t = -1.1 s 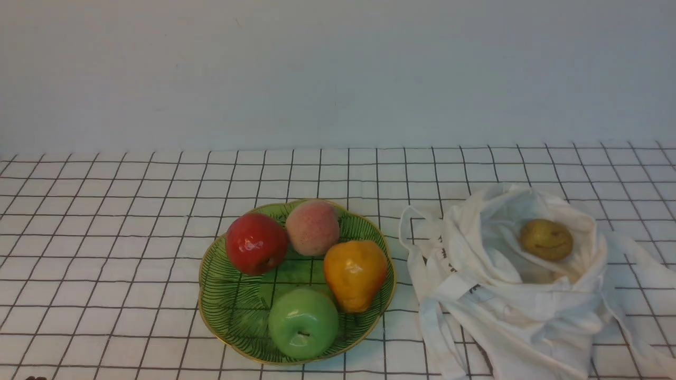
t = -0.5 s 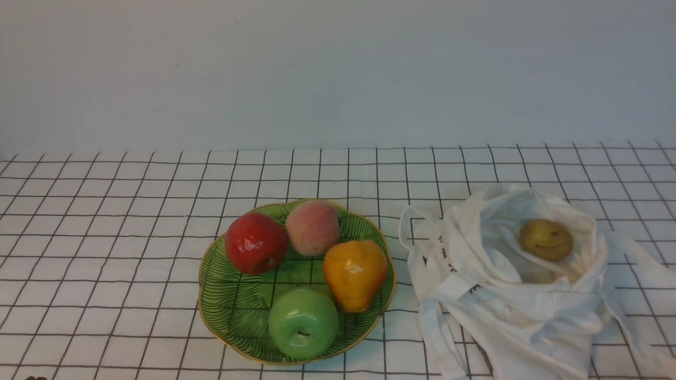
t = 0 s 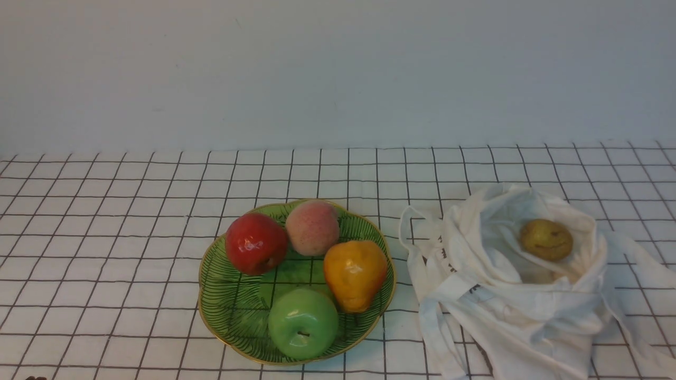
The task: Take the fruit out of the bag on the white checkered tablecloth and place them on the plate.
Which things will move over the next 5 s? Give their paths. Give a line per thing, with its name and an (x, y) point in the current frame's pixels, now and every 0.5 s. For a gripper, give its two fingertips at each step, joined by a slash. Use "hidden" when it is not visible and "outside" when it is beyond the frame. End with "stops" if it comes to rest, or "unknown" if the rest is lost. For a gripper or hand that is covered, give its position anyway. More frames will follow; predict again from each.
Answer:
brown kiwi fruit: (546, 240) (546, 240) (546, 240) (547, 240) (549, 242) (506, 244) (400, 246) (293, 249) (291, 268) stops
robot's right gripper: outside outside (658, 233)/(658, 233) (540, 243)/(563, 232) (531, 245)/(565, 222) (544, 225)/(571, 211) (373, 202)/(401, 187) (280, 244)/(310, 227) (273, 228)/(320, 197) outside outside

